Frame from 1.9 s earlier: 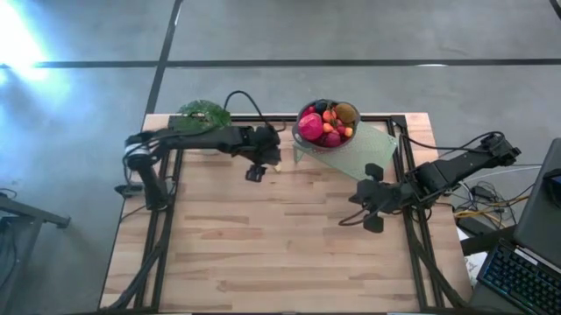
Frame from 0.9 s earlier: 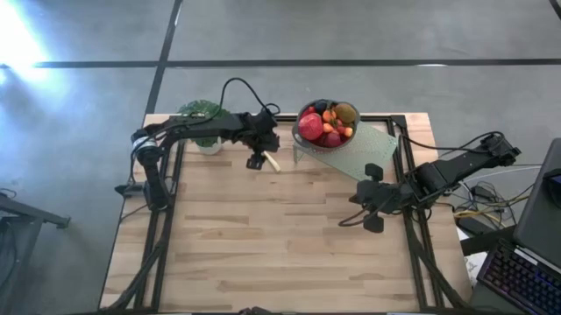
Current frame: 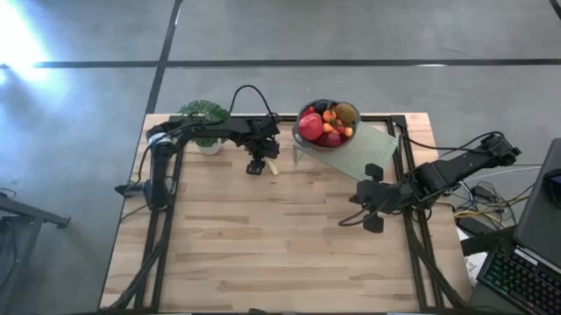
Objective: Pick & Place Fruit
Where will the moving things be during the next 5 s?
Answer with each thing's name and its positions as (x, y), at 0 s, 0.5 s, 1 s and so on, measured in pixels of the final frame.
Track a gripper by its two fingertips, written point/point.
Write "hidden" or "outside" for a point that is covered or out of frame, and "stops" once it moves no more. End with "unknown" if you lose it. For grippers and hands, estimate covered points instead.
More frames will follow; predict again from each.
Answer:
knife with cream handle: (262, 154) (259, 161) (256, 167) (253, 175) hidden (283, 180) (301, 187) (313, 192) stops
robot's left gripper: (265, 155)/(262, 166) (261, 162)/(259, 168) (258, 168)/(257, 169) (257, 174)/(256, 176) (258, 179)/(257, 181) (279, 180)/(278, 181) (305, 186)/(303, 187) (316, 197)/(315, 197) (320, 198)/(319, 197) stops
robot's right gripper: (350, 201)/(350, 201) (350, 201)/(350, 201) (350, 201)/(350, 201) (350, 201)/(350, 201) (351, 205)/(351, 205) (344, 217)/(344, 217) (339, 213)/(339, 213) (333, 209)/(333, 204) (332, 215)/(329, 204) (322, 217)/(320, 205) (323, 212)/(322, 208)

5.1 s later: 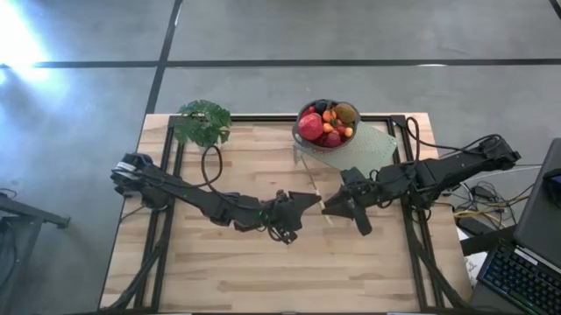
knife with cream handle: (316, 191) (316, 191) (322, 188) (359, 161) (380, 147) (385, 148) (380, 152) (376, 150) stops
robot's left gripper: (320, 196)/(319, 195) (321, 197)/(319, 195) (322, 197)/(317, 195) (314, 185)/(310, 188) (291, 176)/(289, 191) (278, 171)/(278, 189) stops
robot's right gripper: (323, 212)/(322, 209) (322, 211)/(322, 209) (325, 207)/(324, 205) (352, 172)/(353, 170) (383, 163)/(386, 162) (386, 168)/(389, 167) (381, 167)/(384, 166) (379, 161)/(382, 161) (373, 162)/(375, 162) (371, 162)/(379, 161) (370, 158)/(376, 156)

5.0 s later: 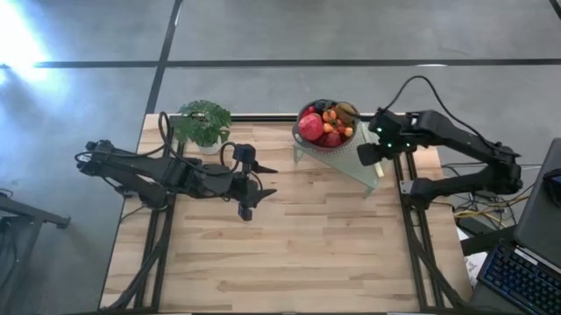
robot's left gripper: (277, 170)/(277, 188) (278, 177)/(278, 187) (263, 188)/(263, 189) (238, 172)/(238, 172) (224, 172)/(225, 173) (217, 175)/(218, 176) stops
robot's right gripper: (370, 158)/(376, 156) (362, 138)/(363, 136) (341, 164)/(341, 164) (362, 169)/(362, 169) (360, 182)/(360, 182) (364, 183)/(364, 183) (360, 191)/(360, 191) (358, 188)/(358, 188) (354, 193)/(354, 193) stops

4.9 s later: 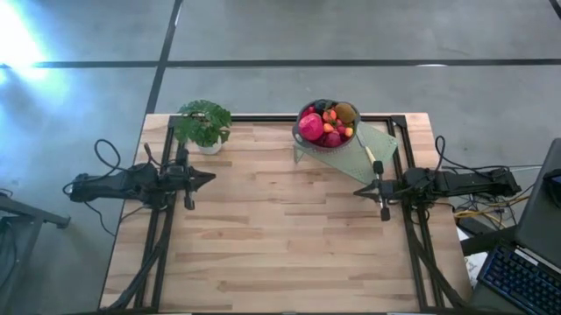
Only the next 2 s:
robot's right gripper: (353, 194)/(353, 194) (355, 191)/(355, 191) (361, 184)/(361, 184) stops

